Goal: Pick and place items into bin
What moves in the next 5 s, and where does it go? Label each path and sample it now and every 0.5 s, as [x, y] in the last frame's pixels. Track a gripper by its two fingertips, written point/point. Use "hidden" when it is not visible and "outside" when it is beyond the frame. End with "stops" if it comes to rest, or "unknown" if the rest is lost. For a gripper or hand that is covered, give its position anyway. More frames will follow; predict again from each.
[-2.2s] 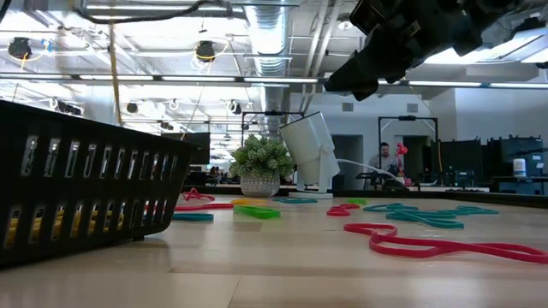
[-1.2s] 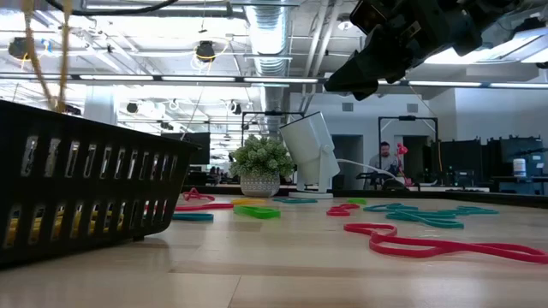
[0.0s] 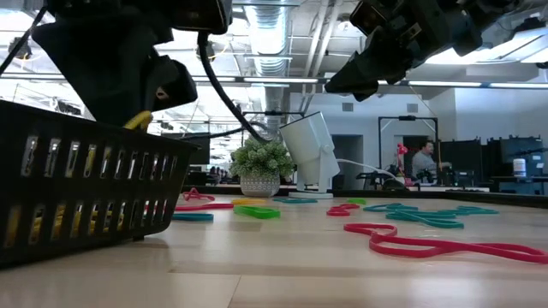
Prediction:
yellow rubber band: [111, 154] [84, 204] [77, 217] stops
yellow rubber band: [249, 202] [249, 202] [249, 202] [249, 202] [249, 202] [249, 202] [244, 198] [240, 177] [255, 102] [262, 58] [266, 49]
robot's left gripper: [136, 154]/[136, 154] [133, 157]/[120, 147] [103, 103]/[91, 98] [159, 46]/[154, 47] [165, 30]/[161, 30] [166, 31]/[162, 31] [166, 31]/[162, 31] [156, 27]/[152, 26] [185, 10]/[187, 9] outside [257, 4]/[262, 1]
robot's right gripper: [332, 85]/[327, 90] [332, 85]/[327, 90] [310, 125]/[306, 127] [268, 147]/[267, 149] [247, 172]/[247, 173] [245, 201]/[245, 201] [249, 204]/[248, 203] [243, 161]/[243, 161] [262, 39]/[262, 39] [270, 16]/[270, 16] outside

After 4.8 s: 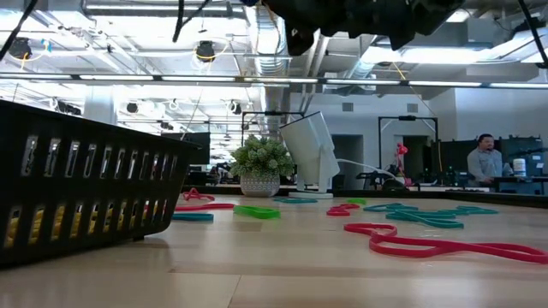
yellow rubber band: [265, 47] [266, 53] [265, 73] [255, 55] [251, 53] [243, 61] [150, 84] [53, 24] [74, 62] [69, 112] [64, 163]
robot's left gripper: [255, 2]/outside [256, 2]/outside [254, 7]/[258, 4] [253, 7]/[257, 4] [255, 6]/[257, 4] [254, 5]/[254, 5] outside outside [71, 32]/[71, 32] [56, 115]/[56, 115] [109, 138]/[100, 131]
robot's right gripper: outside [266, 8]/[266, 8] [268, 4]/[268, 4] outside outside [271, 4]/[266, 10] [289, 45]/[282, 55] [296, 55]/[289, 64] stops

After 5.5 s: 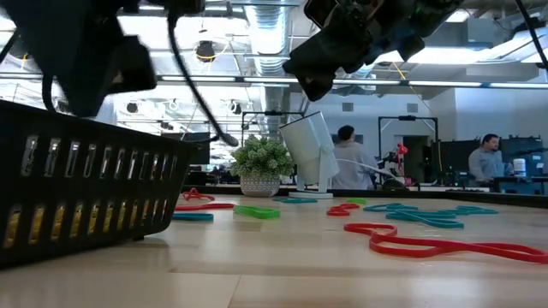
red rubber band: [197, 196] [197, 196] [197, 196] [197, 196] [197, 196] [197, 196] [197, 196] [197, 196] [197, 197] [183, 187] [122, 136]
robot's left gripper: [91, 113]/[63, 77] [161, 97]/[158, 84] [217, 115]/[220, 116] [196, 169]/[198, 170] [195, 185]/[197, 187] [200, 185]/[203, 186] [197, 184]/[201, 186] [197, 182]/[202, 183] [187, 200]/[193, 201] [196, 195]/[196, 195] [169, 85]/[169, 85]
robot's right gripper: [294, 58]/[287, 67] [312, 58]/[306, 66] [358, 48]/[354, 54] [376, 115]/[372, 120] [354, 155]/[352, 159] [355, 172]/[353, 176] [353, 170]/[350, 173] [352, 169]/[350, 173] [355, 168]/[352, 172] [348, 163]/[345, 167] [345, 161]/[342, 166]

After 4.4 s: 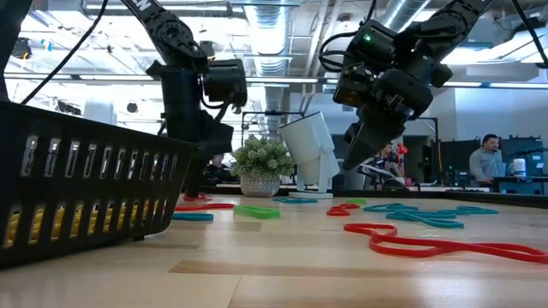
red rubber band: [195, 198] [134, 146] [73, 94] [38, 69] [44, 84] [52, 105] [66, 151] [58, 185] [36, 211] stops
red rubber band: [342, 210] [342, 210] [342, 210] [342, 210] [342, 210] [342, 210] [342, 210] [342, 210] [342, 210] [341, 209] [302, 159]
robot's left gripper: [194, 200]/[195, 200] [189, 110]/[189, 110] [59, 34]/[59, 34] outside outside [39, 87]/[39, 87] [67, 150]/[64, 148] [54, 145]/[36, 133] [189, 68]/[190, 60] [218, 78]/[223, 75] [228, 72]/[235, 69]
robot's right gripper: [349, 164]/[346, 167] [346, 162]/[343, 166] [338, 156]/[336, 160] [336, 154]/[333, 159] [332, 157]/[330, 161] [317, 186]/[316, 189] [283, 151]/[279, 154] [279, 166]/[276, 167] [341, 180]/[338, 181] [342, 212]/[338, 212] [313, 165]/[313, 165]

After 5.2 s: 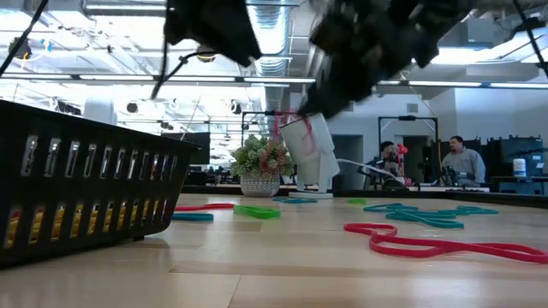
red rubber band: [287, 139] [283, 105] [269, 75] [236, 70] [175, 69] [96, 85] [58, 140] [45, 196] [34, 209] stops
robot's left gripper: [251, 63]/[260, 57] [282, 49]/[290, 40] [274, 57]/[282, 50] [270, 61]/[271, 60] [228, 76]/[228, 76] [41, 32]/[41, 32] [13, 167]/[13, 167] [69, 155]/[65, 146] [79, 123]/[70, 111] [208, 119]/[211, 119] [211, 181]/[215, 181]
robot's right gripper: [298, 113]/[298, 113] [291, 77]/[291, 77] [277, 53]/[277, 53] [273, 44]/[273, 44] [304, 95]/[300, 99] [330, 131]/[325, 134] [330, 131]/[325, 134] [326, 127]/[321, 131] [320, 120]/[315, 124] [307, 126]/[303, 130] [303, 120]/[299, 124]

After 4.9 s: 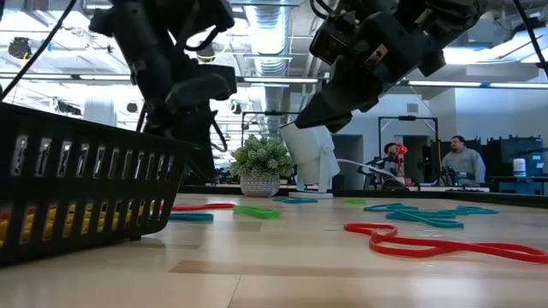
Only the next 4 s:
red rubber band: [192, 207] [192, 207] [192, 207] [193, 207] [198, 170] [100, 58] [31, 50] [55, 101] [84, 155]
robot's left gripper: [210, 178]/[214, 177] [202, 194]/[208, 194] [198, 203]/[206, 203] [195, 219]/[201, 221] [225, 155]/[225, 155] [175, 29]/[175, 29] outside [16, 80]/[16, 80] [11, 171]/[11, 171]
robot's right gripper: [303, 120]/[300, 124] [294, 109]/[291, 113] [294, 109]/[291, 113] [295, 110]/[291, 114] [294, 109]/[291, 113] [274, 72]/[271, 77] [278, 91]/[276, 95] stops

